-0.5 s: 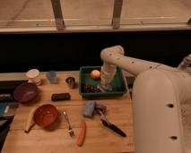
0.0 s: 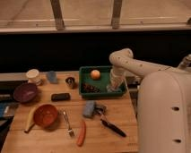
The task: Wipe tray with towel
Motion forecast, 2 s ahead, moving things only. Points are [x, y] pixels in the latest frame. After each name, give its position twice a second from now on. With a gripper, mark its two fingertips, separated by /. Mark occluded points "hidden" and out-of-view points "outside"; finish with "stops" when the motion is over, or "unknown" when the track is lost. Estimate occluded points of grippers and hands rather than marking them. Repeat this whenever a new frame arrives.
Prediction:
gray-blue towel: [114, 89] [114, 87] [107, 84] [108, 87] [115, 87]
robot's right gripper: [114, 87]/[115, 86] [113, 82]/[115, 81] [106, 79]/[107, 79] [105, 85]/[107, 85] [116, 85]/[117, 85]

